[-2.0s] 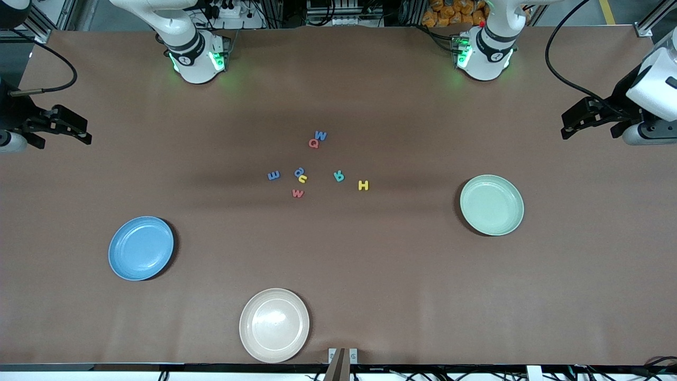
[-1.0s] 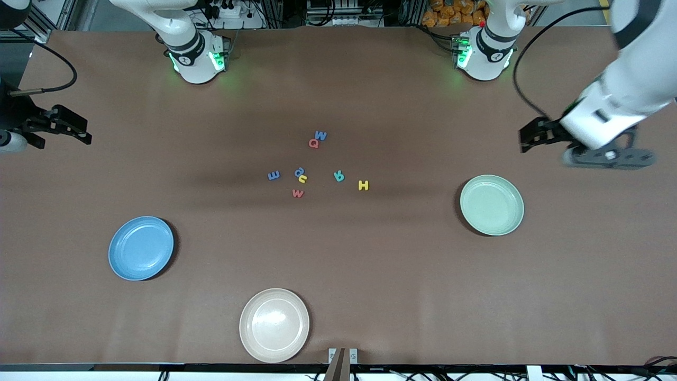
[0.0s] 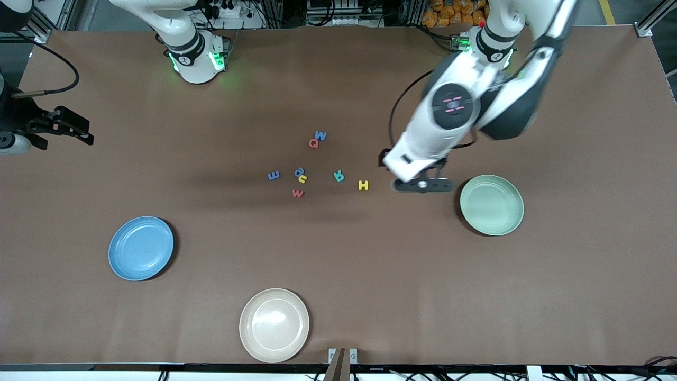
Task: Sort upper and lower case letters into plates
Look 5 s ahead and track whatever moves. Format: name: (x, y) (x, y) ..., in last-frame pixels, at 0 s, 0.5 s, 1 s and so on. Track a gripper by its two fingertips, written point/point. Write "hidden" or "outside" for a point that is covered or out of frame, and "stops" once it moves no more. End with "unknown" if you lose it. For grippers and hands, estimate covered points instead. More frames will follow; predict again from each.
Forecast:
robot's left gripper: (389, 168)/(423, 169) (355, 180)/(384, 178) (353, 184)/(380, 182) (351, 184)/(377, 182) (353, 186)/(374, 184) (355, 186)/(373, 185) (360, 188)/(369, 187) (390, 186)/(401, 184) (460, 188)/(471, 187) (485, 188)/(496, 186) (496, 191)/(507, 189)
robot's right gripper: (50, 146)/(92, 142) (67, 157)/(107, 152) (124, 189)/(157, 182) (195, 194)/(224, 183) (220, 190)/(248, 179) (241, 180)/(268, 170) (255, 179)/(280, 170) (257, 180)/(282, 173) (257, 180)/(282, 173) (258, 181)/(282, 173) (266, 181)/(277, 177)

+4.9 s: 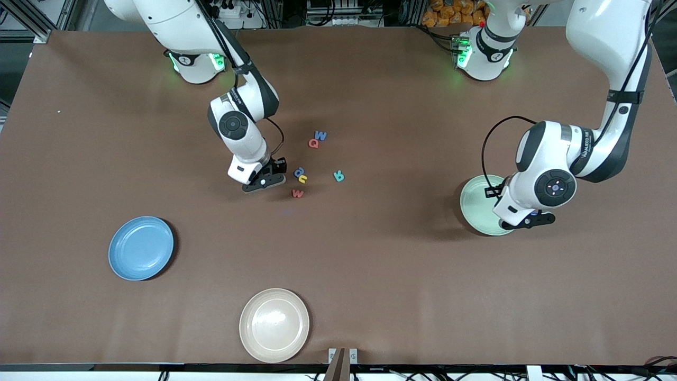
robot's left gripper: (497, 191)/(508, 189) (499, 193)/(509, 192) (492, 196)/(503, 194) (460, 201)/(488, 193) (400, 190)/(427, 177) (361, 177)/(387, 164) (338, 173)/(362, 162) (331, 176)/(354, 166) (327, 176)/(350, 166) (331, 178)/(348, 170) (334, 177)/(345, 172)
robot's right gripper: (265, 181)/(278, 177) (263, 181)/(274, 178) (222, 190)/(234, 187) (176, 206)/(188, 202) (133, 226)/(146, 220) (117, 237)/(140, 228) (118, 228)/(148, 221) (118, 216)/(148, 215) (118, 208)/(149, 209) (139, 199)/(169, 202) (179, 195)/(209, 199)

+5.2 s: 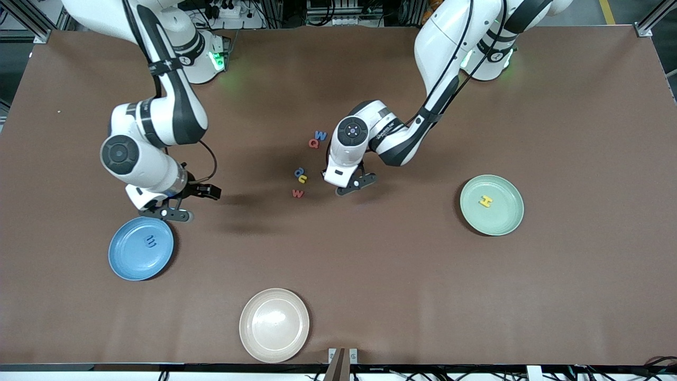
robot's left gripper: (335, 178)/(342, 174) (353, 184)/(361, 181) (427, 188)/(436, 184) (484, 196)/(493, 193) (483, 199)/(494, 196) (475, 204)/(503, 195) (454, 198)/(483, 190) (440, 191)/(469, 181) (433, 187)/(463, 176) (422, 182)/(451, 171) (415, 179)/(444, 167)
robot's right gripper: (186, 193)/(215, 197) (200, 193)/(229, 198) (233, 190)/(261, 196) (255, 183)/(283, 187) (267, 184)/(295, 178) (278, 180)/(303, 167) (291, 177)/(312, 162) (289, 182)/(309, 167) (289, 183)/(309, 167) (288, 183)/(308, 167) (294, 179)/(303, 172)

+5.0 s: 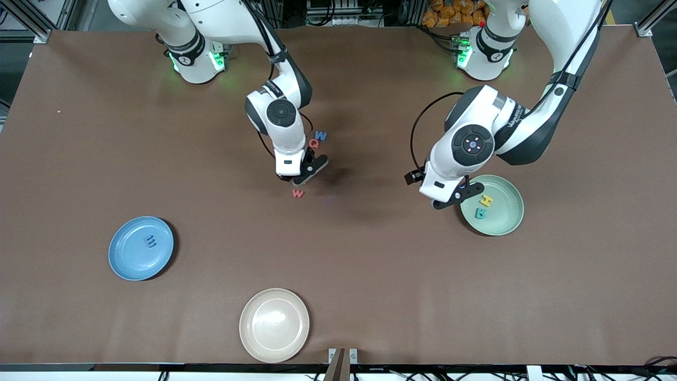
robot's left gripper: (414, 179)/(443, 167) (394, 167)/(423, 154) (356, 154)/(384, 141) (321, 141)/(349, 138) (299, 127)/(326, 132) (298, 128)/(324, 134) (299, 132)/(324, 139) (301, 137)/(325, 144) (300, 138)/(323, 144) stops
robot's right gripper: (295, 179)/(303, 172) (289, 180)/(297, 174) (241, 210)/(252, 206) (165, 231)/(177, 229) (141, 237)/(155, 236) (123, 244)/(154, 242) (125, 241)/(156, 240) (129, 236)/(160, 234) (131, 232)/(161, 230) stops

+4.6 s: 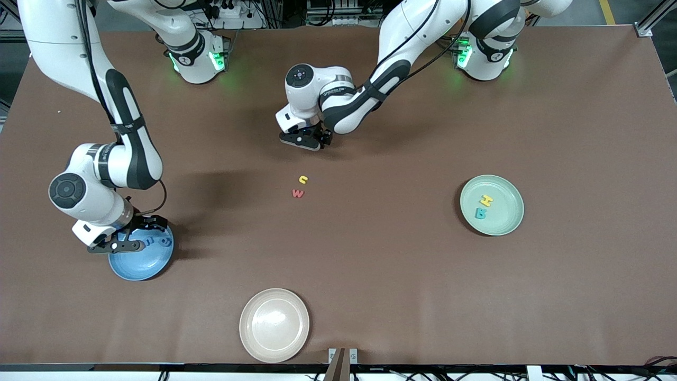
robot's left gripper: (302, 140)/(322, 146) (304, 142)/(318, 145) (305, 144)/(314, 147) (319, 168)/(330, 169) (382, 187)/(394, 184) (451, 199)/(463, 196) (489, 206)/(500, 204) (481, 205)/(495, 202) (464, 203)/(493, 199) (441, 195)/(469, 189) (424, 190)/(450, 178)
robot's right gripper: (132, 231)/(162, 229) (132, 231)/(162, 229) (134, 232)/(164, 230) (162, 234)/(191, 231) (212, 227)/(241, 220) (258, 206)/(285, 198) (286, 189)/(311, 177) (287, 190)/(310, 175) (278, 195)/(303, 183) (282, 193)/(309, 192) (285, 192)/(311, 195)

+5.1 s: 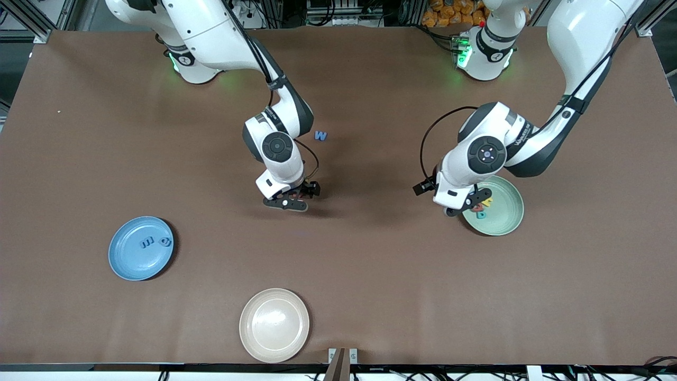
robot's left gripper: (421, 189)/(447, 176) (409, 183)/(432, 166) (401, 179)/(420, 158) (399, 179)/(414, 153) (387, 169)/(400, 144) (351, 153)/(364, 129) (327, 143)/(337, 120) (320, 142)/(328, 120) (318, 142)/(325, 124) (319, 140)/(322, 132) (318, 147)/(321, 139)
robot's right gripper: (284, 192)/(310, 195) (281, 193)/(307, 197) (292, 194)/(304, 196) (293, 194)/(303, 196) (270, 209)/(280, 211) (224, 226)/(234, 226) (176, 231)/(187, 232) (141, 233)/(151, 233) (127, 236)/(145, 236) (124, 236)/(153, 235) (148, 238)/(177, 234)

